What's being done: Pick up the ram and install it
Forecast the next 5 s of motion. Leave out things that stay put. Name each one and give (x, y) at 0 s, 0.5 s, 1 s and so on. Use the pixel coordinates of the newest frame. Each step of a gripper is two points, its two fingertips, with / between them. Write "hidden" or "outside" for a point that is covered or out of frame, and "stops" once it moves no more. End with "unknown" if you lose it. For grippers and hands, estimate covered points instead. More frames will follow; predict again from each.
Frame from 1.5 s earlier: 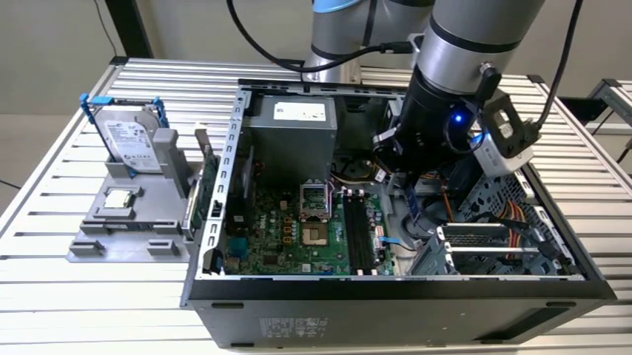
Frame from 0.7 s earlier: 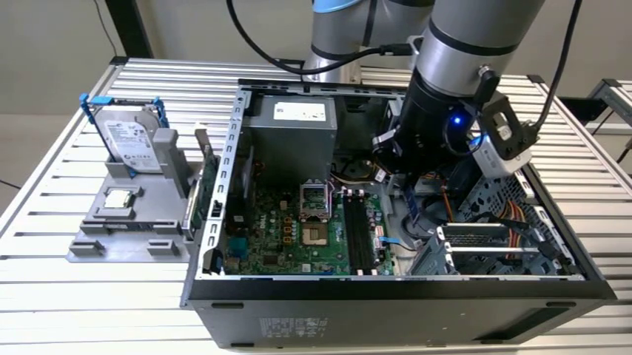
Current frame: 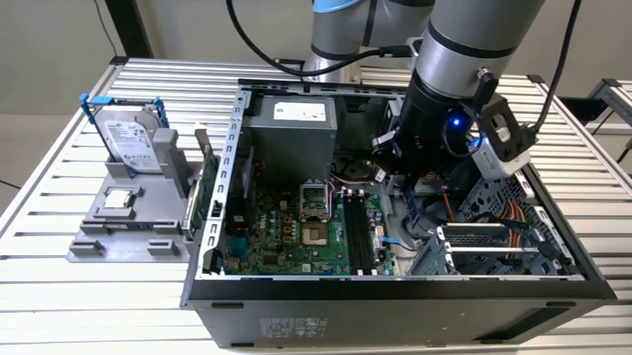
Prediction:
blue RAM stick: (410, 203) (409, 204) (409, 205) (408, 206) (407, 207) (406, 209) (405, 210) (404, 211) (402, 212) stops
gripper: (405, 186)/(405, 186) (404, 187)/(404, 187) (404, 188)/(404, 188) (403, 189)/(403, 189) (403, 191)/(403, 191) (402, 193)/(402, 193) (401, 194)/(401, 194) (401, 195)/(401, 195) (399, 196)/(399, 196) stops

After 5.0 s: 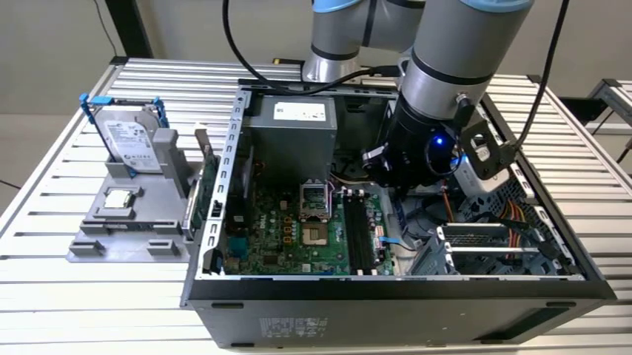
blue RAM stick: (399, 214) (398, 215) (396, 217) (394, 218) (393, 220) (391, 221) (389, 224) (388, 226) (387, 228) stops
gripper: (396, 197)/(396, 197) (395, 198)/(395, 198) (394, 199)/(394, 199) (392, 201)/(392, 201) (390, 203)/(390, 203) (389, 205)/(389, 205) (387, 207)/(387, 207) (387, 209)/(387, 209) (386, 211)/(386, 211) (385, 213)/(385, 213) (383, 215)/(383, 215)

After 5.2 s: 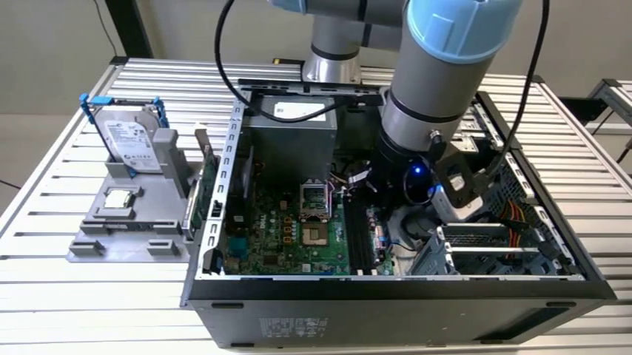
blue RAM stick: (383, 232) (382, 233) (381, 235) (380, 236) (379, 237) (378, 238) (377, 239) stops
gripper: (382, 216)/(382, 216) (381, 217)/(381, 217) (379, 219)/(379, 219) (379, 220)/(379, 220) (378, 222)/(378, 222) (377, 224)/(377, 224) stops

